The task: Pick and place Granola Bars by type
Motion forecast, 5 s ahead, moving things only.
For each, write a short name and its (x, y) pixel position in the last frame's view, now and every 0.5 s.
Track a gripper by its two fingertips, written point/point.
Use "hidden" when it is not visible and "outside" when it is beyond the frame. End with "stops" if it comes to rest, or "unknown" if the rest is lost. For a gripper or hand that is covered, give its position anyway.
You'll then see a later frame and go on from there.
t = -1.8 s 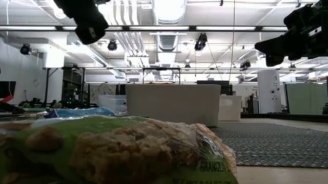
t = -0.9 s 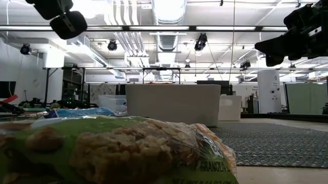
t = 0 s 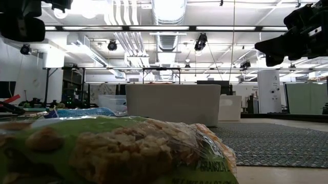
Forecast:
robot's left gripper: (18, 7)/(18, 7) (42, 12)/(42, 12) (29, 18)/(29, 18) (18, 37)/(18, 37) (4, 58)/(4, 58) (8, 66)/(6, 58) (11, 79)/(10, 70) (6, 106)/(7, 101) (3, 123)/(4, 118) outside outside

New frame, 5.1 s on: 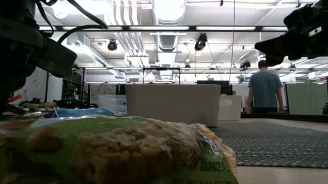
green wrapped granola bar: (11, 120) (13, 118) (13, 117) (14, 114) (21, 107) (39, 90) (67, 53) (91, 38) (123, 21) (126, 27) (125, 34)
robot's left gripper: outside outside outside outside outside (31, 85)/(33, 81) (78, 48)/(81, 43) (99, 39)/(101, 34) (126, 21)/(128, 17) (128, 24)/(130, 22) (126, 32)/(128, 30)

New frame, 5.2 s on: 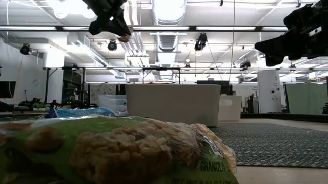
green wrapped granola bar: (125, 37) (133, 47) hidden hidden hidden hidden hidden hidden hidden hidden hidden
robot's left gripper: (127, 33)/(129, 31) (135, 42)/(137, 40) (139, 59)/(142, 58) (133, 72)/(136, 70) (132, 88)/(135, 87) (131, 97)/(134, 96) (132, 97)/(135, 96) (131, 97)/(138, 95) (130, 97)/(138, 95) (131, 97)/(138, 94) (134, 96)/(134, 96)

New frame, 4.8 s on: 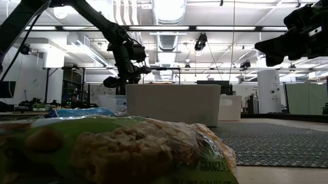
robot's left gripper: (133, 96)/(135, 95) (134, 93)/(134, 93) (137, 67)/(137, 67) (136, 42)/(136, 42) (141, 15)/(141, 15) outside outside outside outside (108, 8)/(108, 8) (109, 28)/(109, 28)

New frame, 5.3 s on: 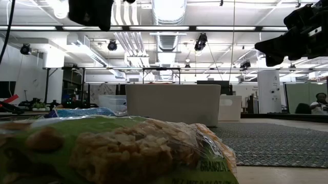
robot's left gripper: (108, 28)/(108, 28) (104, 25)/(104, 25) (104, 25)/(104, 25) (89, 56)/(89, 56) (92, 87)/(92, 87) (95, 88)/(95, 88) (96, 85)/(96, 85) (95, 80)/(95, 80) (100, 80)/(100, 80) (121, 79)/(103, 86) (109, 93)/(92, 99)

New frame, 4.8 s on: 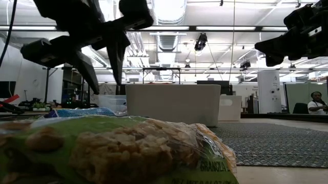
blue wrapped granola bar: (84, 114) (84, 114) (84, 114) (84, 115) (83, 116) (82, 114) (79, 112) (76, 109) (78, 74) (105, 24) (140, 8)
robot's left gripper: (119, 82)/(102, 89) (103, 101)/(86, 106) (97, 111)/(79, 114) (98, 119)/(80, 122) (96, 124)/(79, 127) (90, 125)/(83, 126) (87, 123)/(82, 124) (82, 117)/(77, 118) (86, 77)/(80, 78) (115, 20)/(110, 22) (154, 0)/(151, 1)

